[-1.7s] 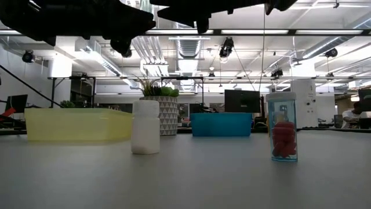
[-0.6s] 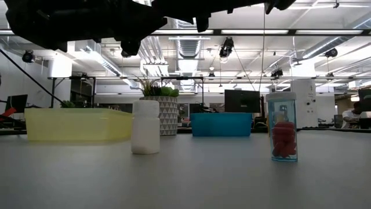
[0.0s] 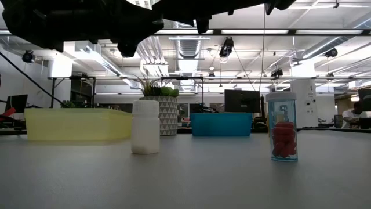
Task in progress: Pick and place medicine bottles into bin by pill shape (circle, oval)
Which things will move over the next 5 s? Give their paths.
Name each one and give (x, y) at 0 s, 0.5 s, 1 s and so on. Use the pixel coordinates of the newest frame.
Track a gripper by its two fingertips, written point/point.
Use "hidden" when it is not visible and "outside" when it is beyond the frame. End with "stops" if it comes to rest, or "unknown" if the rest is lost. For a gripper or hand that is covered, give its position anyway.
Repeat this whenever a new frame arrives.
clear pill bottle with white cap: (148, 3) (172, 37) (184, 55) (185, 60) (185, 60) (185, 60) (185, 60) (185, 60) (164, 65) (138, 73) (115, 102)
robot's left gripper: (160, 24)/(158, 17) (150, 33)/(144, 22) (161, 47)/(159, 38) (175, 50)/(175, 43) (181, 50)/(181, 44) (180, 49)/(180, 46) (180, 49)/(180, 46) (180, 49)/(180, 47) (173, 53)/(173, 50) (138, 64)/(138, 63) (115, 95)/(117, 95)
robot's right gripper: (153, 11)/(155, 14) (168, 33)/(170, 36) (184, 64)/(185, 65) (185, 66)/(187, 67) (185, 66)/(187, 67) (185, 66)/(186, 66) (184, 65)/(186, 65) (185, 66)/(187, 66) (187, 55)/(190, 57) (211, 44)/(213, 48) (218, 51)/(220, 54)

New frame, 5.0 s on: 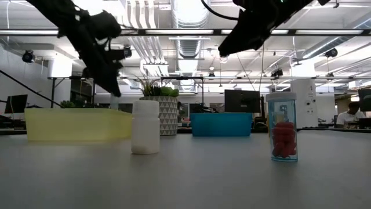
robot's left gripper: (115, 95)/(117, 95) (123, 111)/(127, 111) (121, 113)/(125, 113) (120, 114)/(124, 114) (118, 113)/(125, 114) (117, 91)/(124, 91) (135, 43)/(136, 36) (137, 29)/(132, 18) (125, 29)/(115, 13) (125, 36)/(113, 17) (128, 32)/(115, 12)
robot's right gripper: (218, 51)/(220, 54) (218, 51)/(219, 54) (218, 51)/(219, 55) (218, 51)/(219, 55) (218, 51)/(219, 55) (218, 51)/(219, 55) (214, 56)/(215, 60) (201, 50)/(202, 55) (230, 61)/(228, 67) (291, 53)/(275, 65) (312, 71)/(291, 79)

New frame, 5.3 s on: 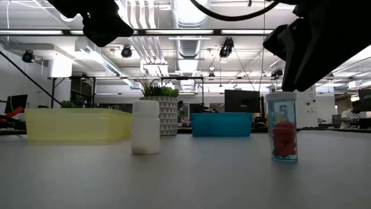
blue bottle with red pills: (282, 127) (282, 127) (282, 127) (280, 121) (262, 90) (219, 60) (226, 88) (225, 107) hidden hidden hidden
robot's left gripper: (128, 32)/(116, 13) (128, 33)/(115, 15) (128, 34)/(115, 16) (130, 34)/(117, 18) (133, 27)/(123, 19) (141, 22)/(135, 20) (146, 43)/(146, 44) (144, 48)/(144, 49) (140, 50)/(141, 52) (137, 45)/(137, 47) (136, 45)/(137, 47)
robot's right gripper: (299, 87)/(290, 89) (308, 96)/(274, 103) (290, 101)/(267, 105) (281, 103)/(270, 105) (256, 59)/(250, 65) (217, 51)/(218, 55) (227, 82)/(230, 82) (223, 103)/(226, 103) (223, 114)/(226, 114) (223, 115)/(226, 115) (223, 120)/(227, 119)

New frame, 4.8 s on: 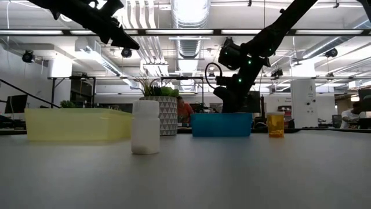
robot's left gripper: (136, 45)/(137, 47) (136, 45)/(137, 47) (138, 45)/(139, 44) (140, 52)/(140, 47) (143, 44)/(141, 34) (138, 41)/(131, 27) (135, 33)/(121, 15) (125, 26)/(106, 7) (114, 22)/(96, 5) (116, 0)/outside (117, 2)/outside
robot's right gripper: (223, 117)/(227, 117) (223, 119)/(229, 118) (223, 102)/(230, 102) (207, 76)/(213, 78) (205, 59)/(210, 64) (206, 44)/(208, 55) (212, 35)/(210, 53) (165, 55)/(168, 68) (142, 96)/(149, 101) (137, 107)/(145, 109) (138, 106)/(143, 108)

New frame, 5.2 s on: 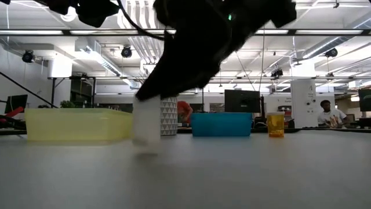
white medicine bottle: (147, 119) (168, 19) hidden hidden hidden (210, 87) (217, 96) (220, 105) (219, 114) (219, 119) (219, 120)
robot's left gripper: (116, 9)/outside (112, 14)/(102, 9) (114, 2)/outside outside outside outside/(111, 1) (114, 3)/(111, 4) stops
robot's right gripper: (139, 94)/(144, 98) (167, 2)/(168, 13) outside outside (198, 38)/(204, 43) (206, 76)/(212, 78) (213, 89)/(219, 89) (215, 99)/(222, 100) (215, 107)/(221, 108) (213, 112)/(220, 113) (214, 113)/(221, 114)

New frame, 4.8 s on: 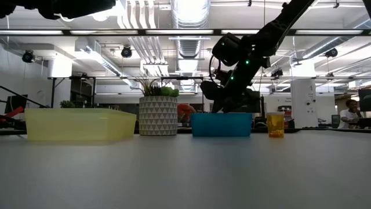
robot's left gripper: (114, 3)/(111, 5) (114, 3)/(111, 5) (114, 3)/(111, 5) (114, 4)/(111, 4) (114, 7)/(112, 3) (123, 17)/(121, 8) (128, 18)/(127, 4) (101, 27)/(100, 1) outside outside (14, 4)/outside
robot's right gripper: (214, 113)/(221, 114) (213, 113)/(222, 114) (212, 96)/(221, 97) (209, 56)/(215, 59) (219, 33)/(220, 37) (242, 15)/(241, 21) (247, 15)/(247, 19) (247, 12)/(247, 16) (242, 58)/(244, 59) (268, 89)/(269, 89) (274, 100)/(281, 101)

